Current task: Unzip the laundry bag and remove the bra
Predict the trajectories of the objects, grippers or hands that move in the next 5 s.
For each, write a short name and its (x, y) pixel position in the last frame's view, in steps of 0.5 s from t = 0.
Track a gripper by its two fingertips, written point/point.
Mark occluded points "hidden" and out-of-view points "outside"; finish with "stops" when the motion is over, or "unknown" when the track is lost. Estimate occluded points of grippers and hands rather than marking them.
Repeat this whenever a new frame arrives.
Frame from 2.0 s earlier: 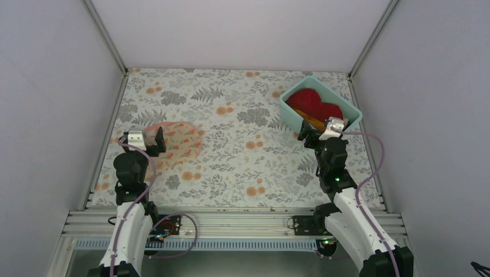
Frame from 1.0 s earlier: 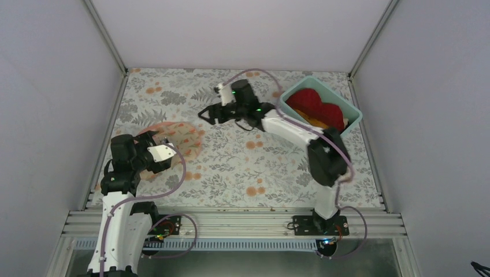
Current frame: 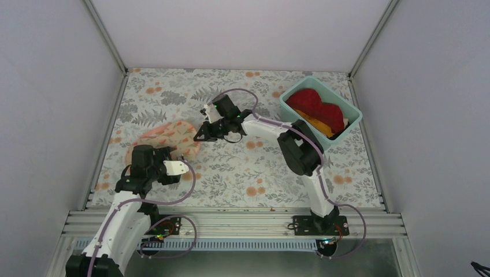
pink patterned mesh laundry bag: (164, 145) (177, 142) (181, 143) (182, 143) (182, 142) (182, 141) (182, 141) (183, 143) (184, 145) (184, 145) (189, 145)
robot's left gripper: (175, 149)/(180, 171) (182, 151)/(183, 156) (186, 150)/(186, 151) (186, 150)/(186, 151) (186, 150)/(186, 151) (186, 150)/(186, 150) (186, 150)/(186, 150) (185, 154)/(185, 154) stops
robot's right gripper: (195, 140)/(196, 140) (205, 139)/(205, 139) (216, 133)/(226, 128) (205, 155)/(211, 148) (201, 160)/(207, 152) (205, 151)/(206, 151) (209, 151)/(209, 150) (216, 152)/(216, 151) (210, 159)/(212, 156) (211, 158)/(211, 157) (223, 148)/(223, 147)

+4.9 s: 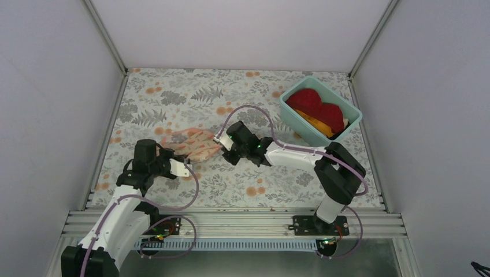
pink patterned mesh laundry bag: (189, 145) (189, 145) (189, 148) (187, 148) (193, 143) (203, 138) (215, 137) (214, 136) (214, 135) (214, 135) (214, 145)
robot's left gripper: (186, 156)/(186, 157) (185, 139)/(188, 161) (196, 152)/(198, 170) (199, 159)/(201, 170) (200, 162)/(200, 163) (201, 157)/(201, 158) (188, 145)/(188, 159) (201, 153)/(202, 171) (202, 158)/(202, 159) (200, 157)/(201, 157) (188, 148)/(188, 148)
robot's right gripper: (223, 148)/(224, 148) (219, 163)/(219, 162) (214, 172)/(214, 171) (203, 170)/(204, 169) (207, 164)/(207, 164) (233, 150)/(233, 149) (221, 165)/(221, 165) (206, 165)/(207, 164) (206, 165)/(206, 164) (224, 154)/(225, 153) (229, 155)/(229, 155)

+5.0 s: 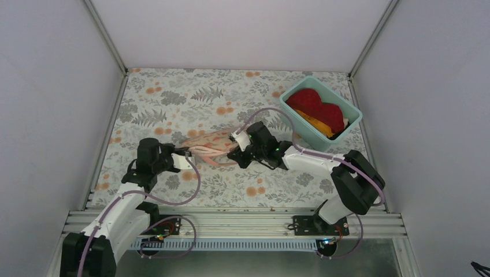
pink patterned mesh laundry bag: (214, 145) (202, 149) (200, 152) (205, 150) (207, 148) (195, 143) (194, 142) (197, 140) (203, 135) stops
robot's left gripper: (187, 148)/(187, 149) (198, 149)/(199, 171) (208, 157)/(208, 164) (205, 158)/(205, 158) (196, 153)/(196, 154) (207, 150)/(206, 173) (211, 159)/(211, 161) (208, 159)/(208, 160) (197, 151)/(197, 151) (199, 153)/(198, 172) (208, 158)/(209, 167)
robot's right gripper: (228, 156)/(228, 156) (215, 162)/(215, 162) (213, 164)/(213, 164) (222, 160)/(223, 160) (237, 160)/(238, 160) (216, 167)/(217, 167) (214, 168)/(214, 167) (231, 160)/(231, 160) (234, 160)/(234, 160) (214, 169)/(214, 169) (213, 169)/(213, 169)

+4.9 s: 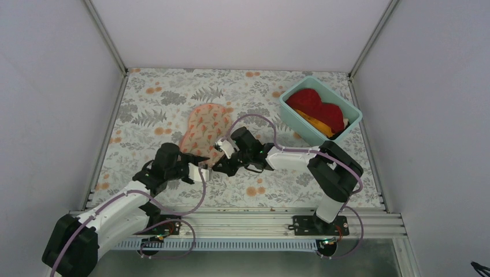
pink patterned mesh laundry bag: (206, 135) (206, 135) (211, 136) (215, 138) (217, 143) stops
robot's left gripper: (209, 158)/(209, 169) (209, 160)/(209, 166) (208, 161)/(208, 162) (209, 164)/(209, 168) (191, 133)/(207, 152) (147, 146)/(165, 137) (145, 150)/(161, 138) (145, 151)/(161, 139) (145, 151)/(161, 139) (177, 153)/(192, 147) (193, 162)/(203, 158)
robot's right gripper: (213, 169)/(213, 169) (213, 170)/(213, 170) (227, 162)/(227, 162) (229, 163)/(230, 162) (243, 150)/(264, 146) (195, 153)/(214, 139) (180, 155)/(198, 138) (189, 155)/(205, 138) (198, 151)/(209, 139) (212, 143)/(225, 133) (222, 143)/(232, 137)

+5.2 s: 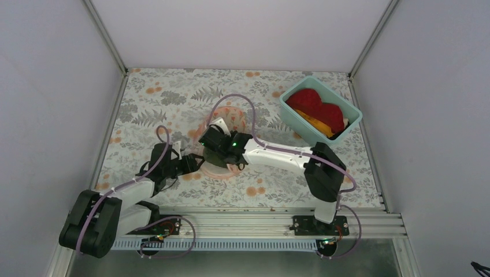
pink patterned mesh laundry bag: (221, 142) (223, 142) (234, 144) (240, 148) stops
dark green bra: (221, 143) (221, 142) (221, 142) (219, 143) (219, 144) (221, 143) (224, 141) (227, 139) (227, 139) (230, 135) (256, 117)
robot's left gripper: (195, 161)/(204, 159) (200, 160)/(200, 160) (198, 157)/(199, 157) (196, 164)/(197, 163) (161, 150)/(175, 137) (154, 146)/(167, 132) (158, 125)/(174, 121) (205, 119)/(204, 137) (214, 123)/(206, 135) (213, 126)/(213, 127) (225, 101)/(224, 102)
robot's right gripper: (225, 140)/(230, 137) (249, 137)/(250, 137) (269, 162)/(279, 161) (232, 160)/(250, 152) (195, 172)/(210, 153) (201, 163)/(212, 150) (214, 156)/(215, 156) (225, 167)/(226, 166) (229, 162)/(230, 161) (238, 151)/(238, 150) (270, 114)/(271, 114)

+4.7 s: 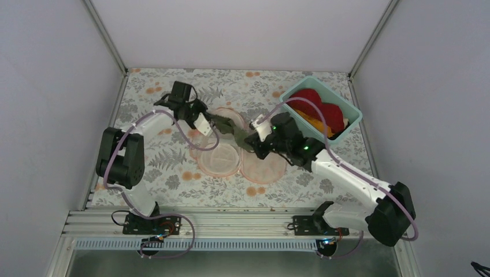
dark green bra: (234, 131) (270, 108) (299, 94) (316, 90) (322, 98) (322, 106) (322, 110) stops
robot's left gripper: (213, 117)/(213, 117) (234, 88)/(234, 89) (272, 66)/(272, 66) (289, 53)/(289, 54) (288, 77)/(288, 78) (291, 83)/(291, 83) (298, 86)/(298, 87) (298, 89)/(298, 90) (297, 89)/(297, 89) (299, 87)/(299, 87) (298, 78)/(298, 90)
robot's right gripper: (246, 140)/(246, 140) (288, 100)/(288, 100) (321, 93)/(321, 93) (343, 84)/(343, 84) (341, 112)/(341, 112) (343, 117)/(344, 118) (342, 111)/(361, 124) (311, 100)/(327, 102) (303, 99)/(319, 94) (299, 101)/(311, 88) (305, 93)/(305, 92)

